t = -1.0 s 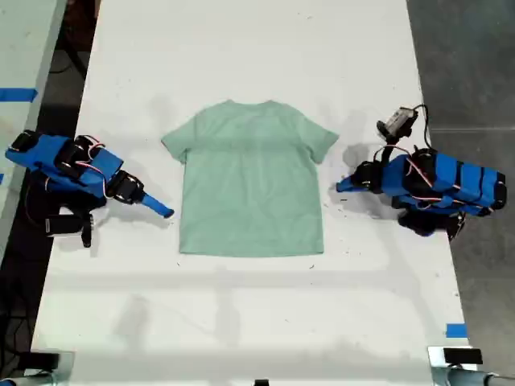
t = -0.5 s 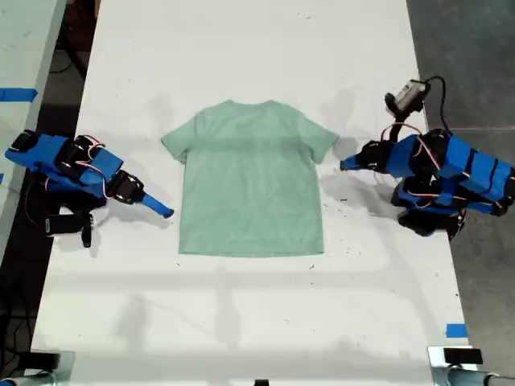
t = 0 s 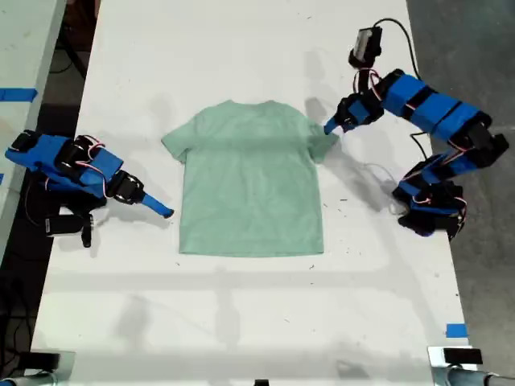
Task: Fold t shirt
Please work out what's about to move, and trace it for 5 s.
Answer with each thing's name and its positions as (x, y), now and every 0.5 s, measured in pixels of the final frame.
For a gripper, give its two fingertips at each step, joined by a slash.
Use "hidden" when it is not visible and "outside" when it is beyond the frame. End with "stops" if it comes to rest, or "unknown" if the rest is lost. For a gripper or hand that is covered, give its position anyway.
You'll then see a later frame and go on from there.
robot's right gripper: (340, 126)/(352, 127) (343, 136)/(356, 137) (343, 132)/(345, 132) (286, 128)/(288, 128) (268, 152)/(276, 150) (317, 145)/(319, 144) (337, 183)/(338, 183) stops

